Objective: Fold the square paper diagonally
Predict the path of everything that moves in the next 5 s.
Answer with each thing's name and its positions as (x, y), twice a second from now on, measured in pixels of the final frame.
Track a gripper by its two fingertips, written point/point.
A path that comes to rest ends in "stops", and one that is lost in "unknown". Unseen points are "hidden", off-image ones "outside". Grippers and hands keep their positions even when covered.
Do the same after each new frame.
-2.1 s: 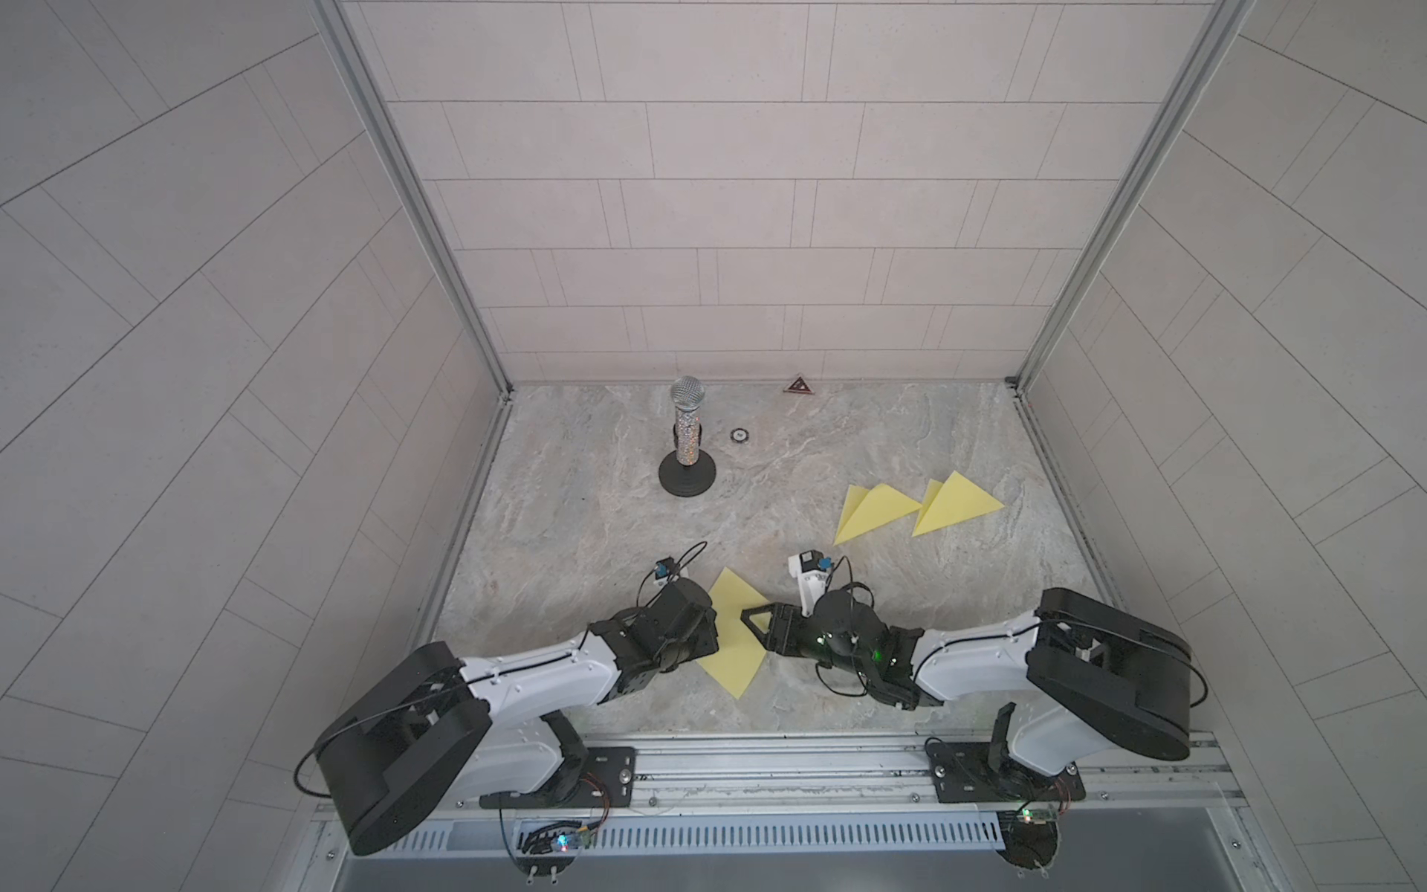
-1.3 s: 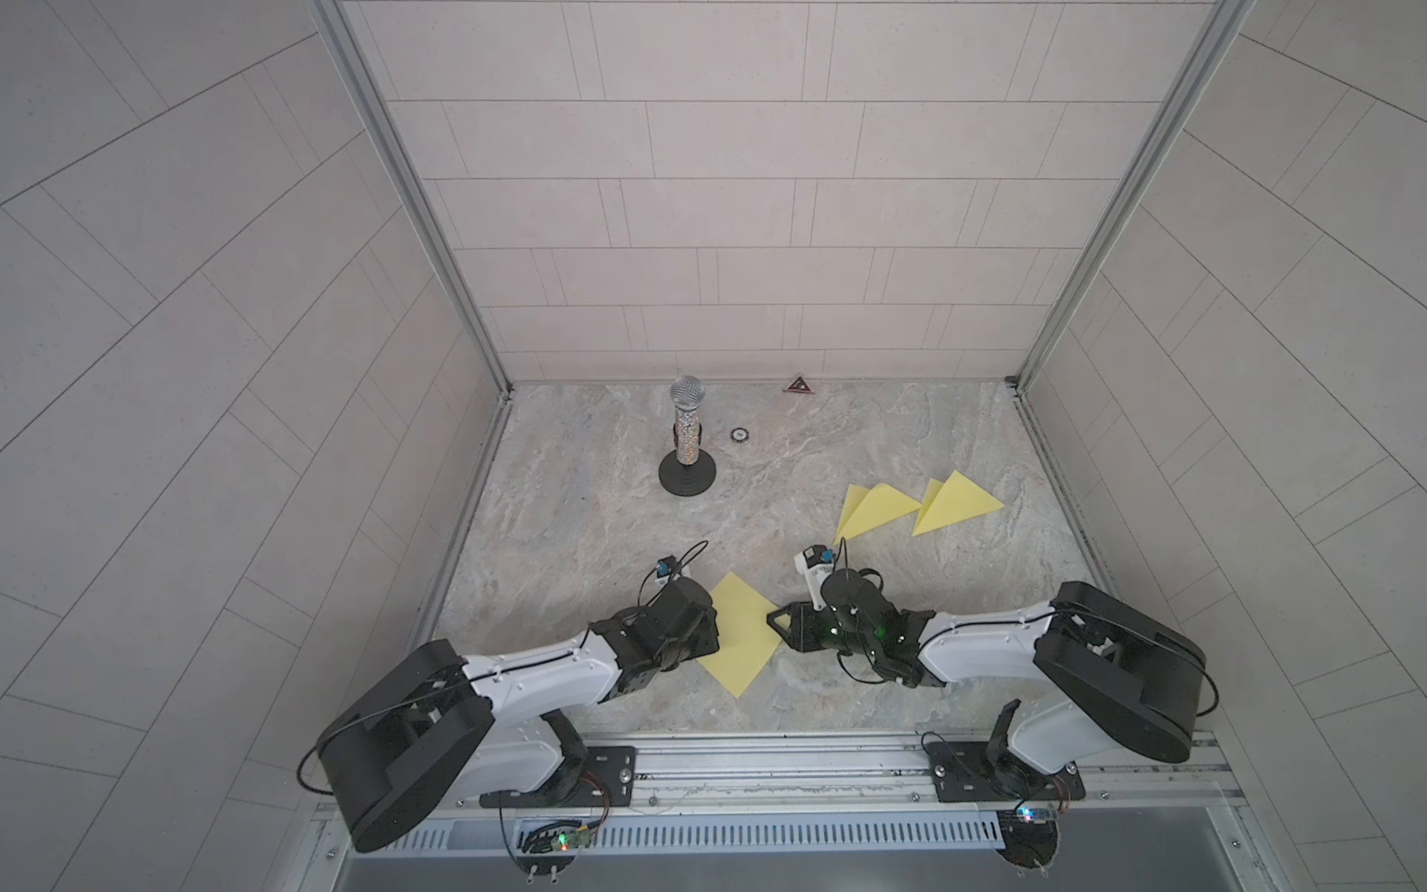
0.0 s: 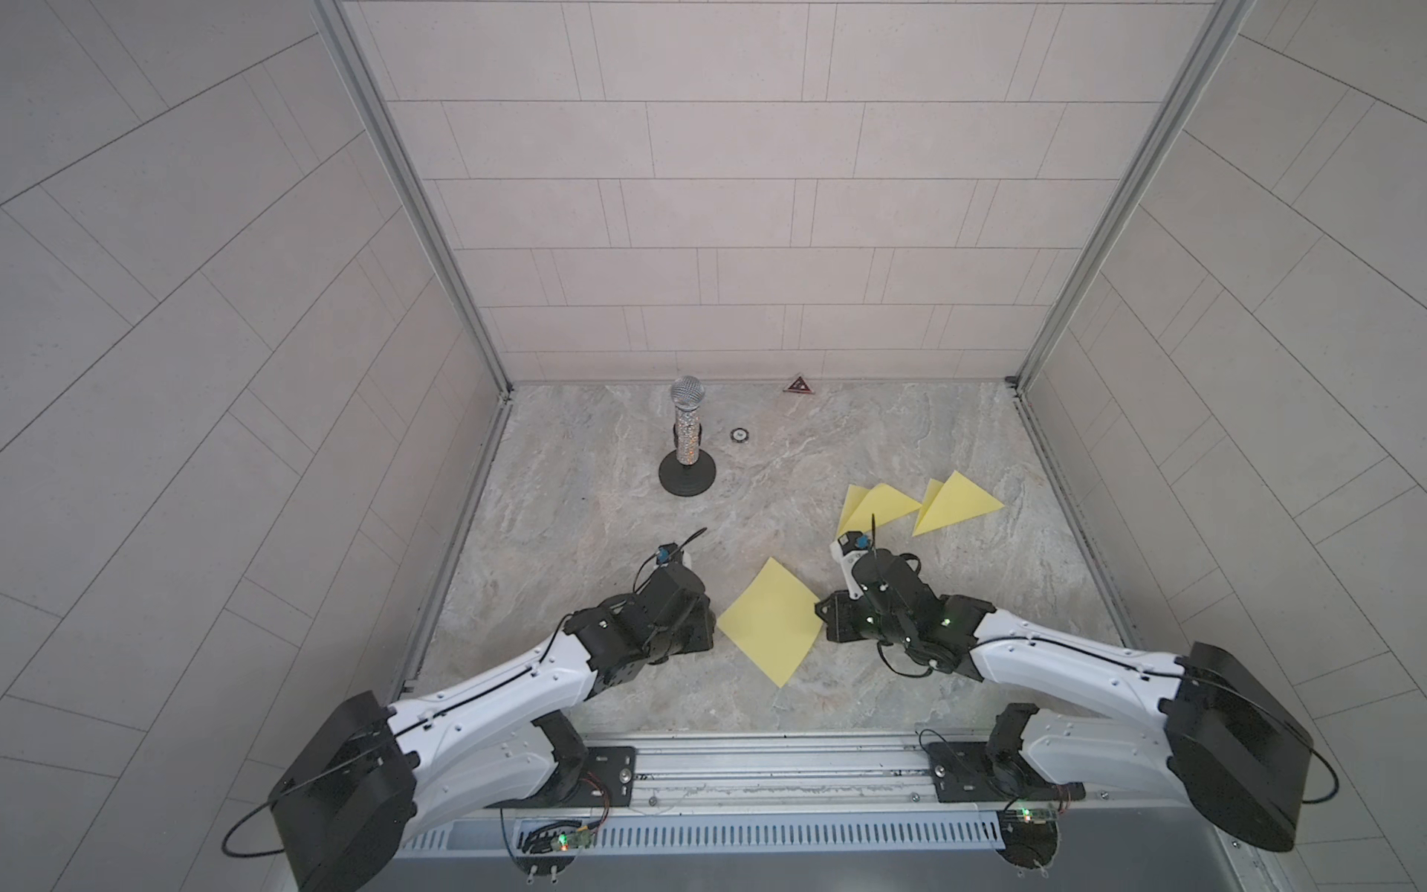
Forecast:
yellow square paper: (774, 622) (809, 634) (844, 646) (866, 654) (867, 657) (865, 657) (858, 654) (851, 650) stops
left gripper: (716, 640)/(716, 624) (749, 643)/(749, 627) (783, 645)/(783, 630) (809, 645)/(809, 631) stops
right gripper: (816, 613)/(816, 607) (850, 630)/(850, 622) (885, 648)/(885, 637) (906, 660)/(906, 648) (907, 663)/(907, 652) (900, 659)/(900, 649) (877, 647)/(877, 638) (847, 636)/(847, 628) (822, 628)/(822, 621) stops

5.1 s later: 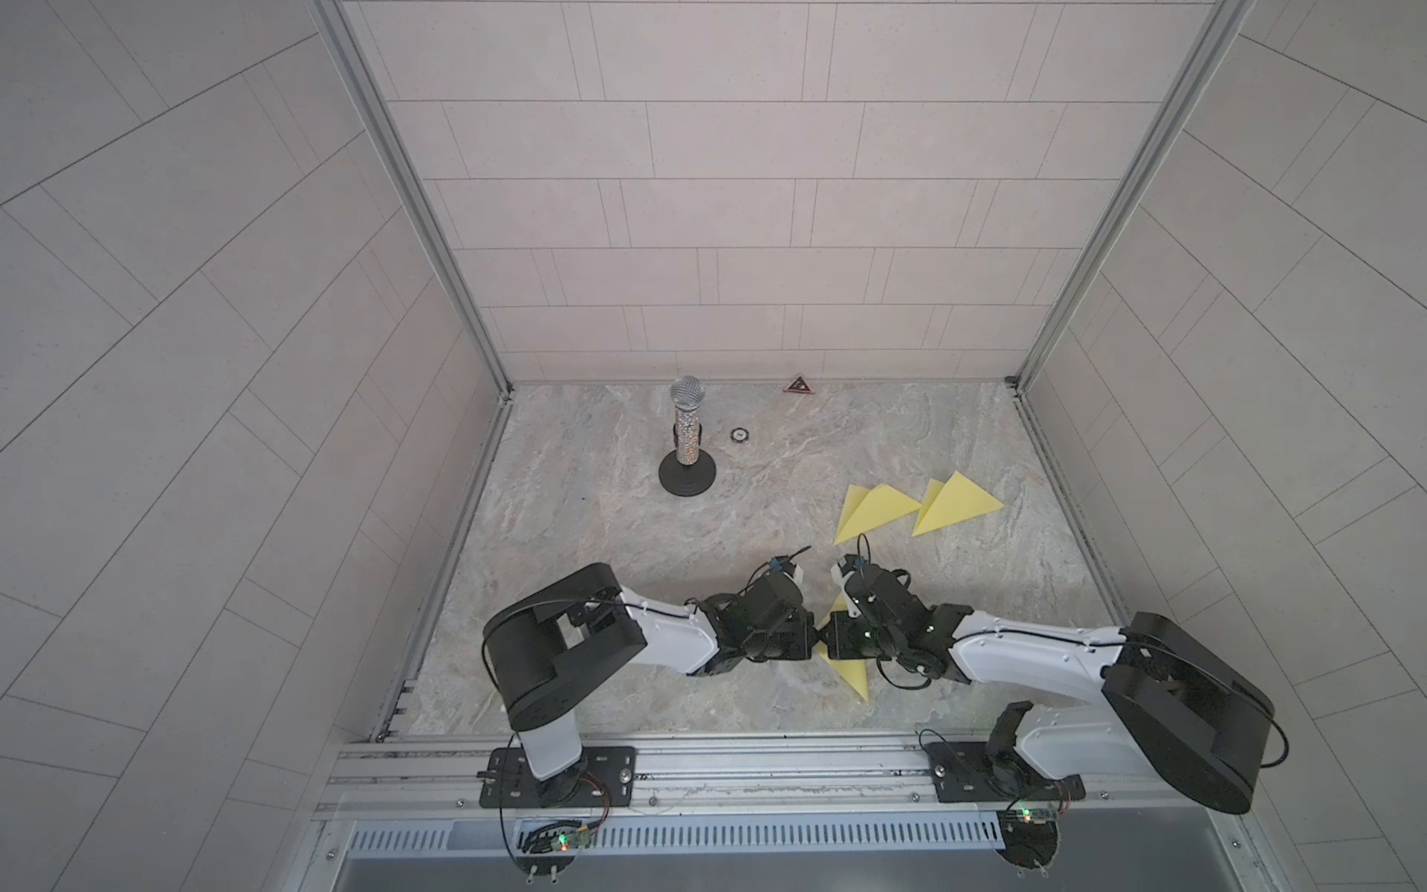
right gripper: (816, 638)/(816, 631) (812, 638)/(812, 631) (808, 636)/(808, 629) (810, 636)/(810, 630) (814, 637)/(814, 631) (816, 638)/(816, 631) (815, 638)/(815, 631) (815, 638)/(815, 631) (823, 629)/(823, 623) (841, 609)/(841, 602) (829, 622)/(829, 615)

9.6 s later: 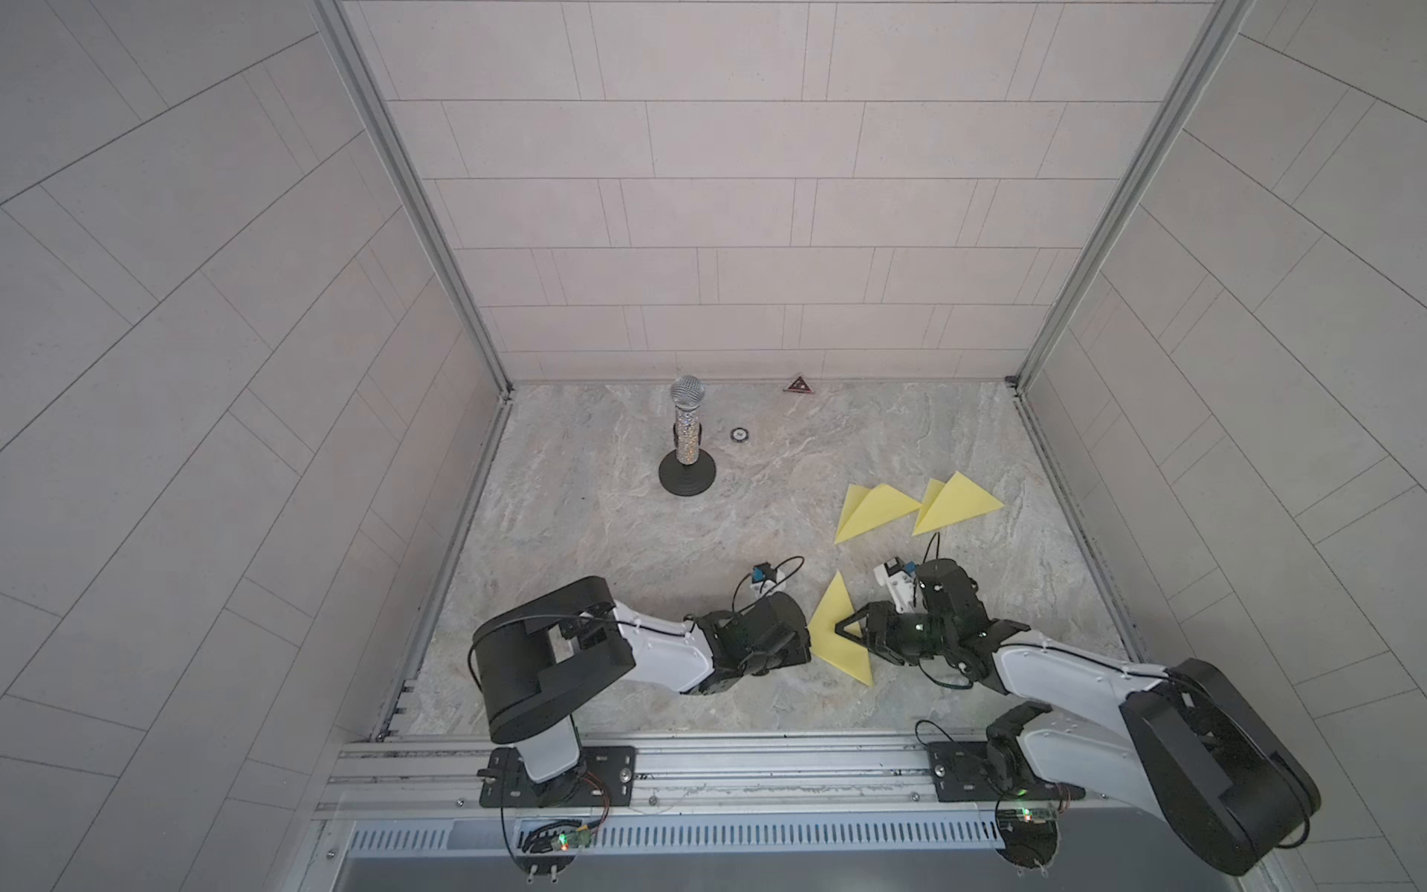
right gripper: (834, 631)/(834, 624) (838, 644)/(838, 638) (839, 649)/(839, 642) (840, 649)/(840, 642) (844, 657)/(844, 651) (849, 670)/(849, 663) (844, 671)/(844, 665) (841, 679)/(841, 672) (839, 669)/(839, 662) (838, 656)/(838, 650) (836, 644)/(836, 637)

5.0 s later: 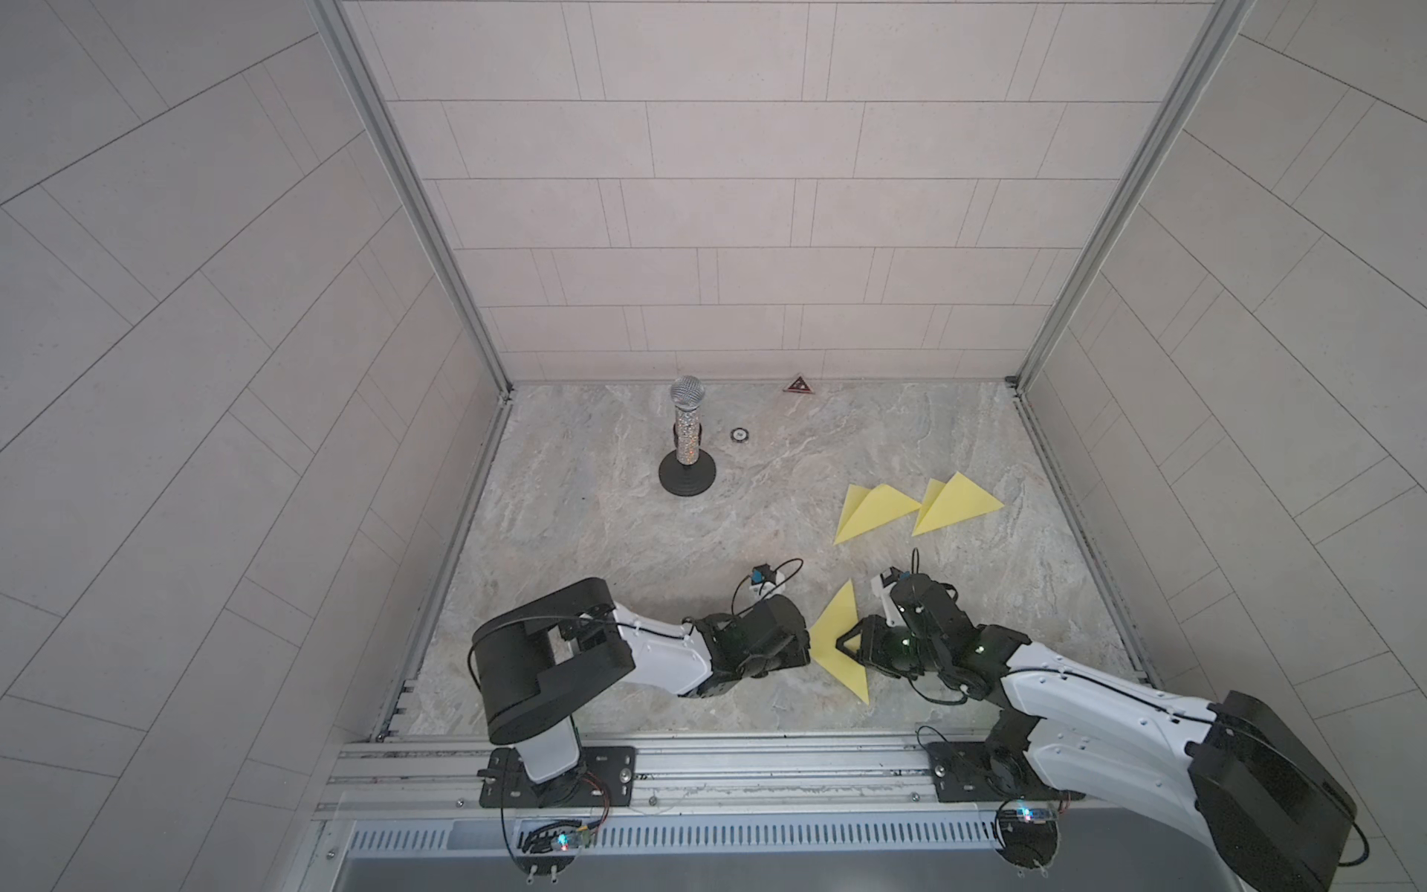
yellow square paper: (841, 640) (838, 634) (836, 629) (841, 585) (798, 563) (763, 549) (755, 542) stops
left gripper: (809, 649)/(809, 640) (802, 646)/(800, 636) (794, 642)/(792, 631) (715, 615)/(706, 613) (665, 614)/(654, 614) (644, 623)/(631, 625) (643, 605)/(627, 611) (629, 566)/(610, 560) (601, 526)/(579, 495) (602, 529)/(585, 491) (609, 529)/(595, 495)
right gripper: (836, 644)/(836, 638) (839, 637)/(839, 630) (843, 629)/(843, 622) (841, 592)/(846, 587) (795, 571)/(801, 566) (766, 568)/(784, 565) (780, 586)/(790, 560) (844, 574)/(850, 534) (932, 534)/(946, 498) stops

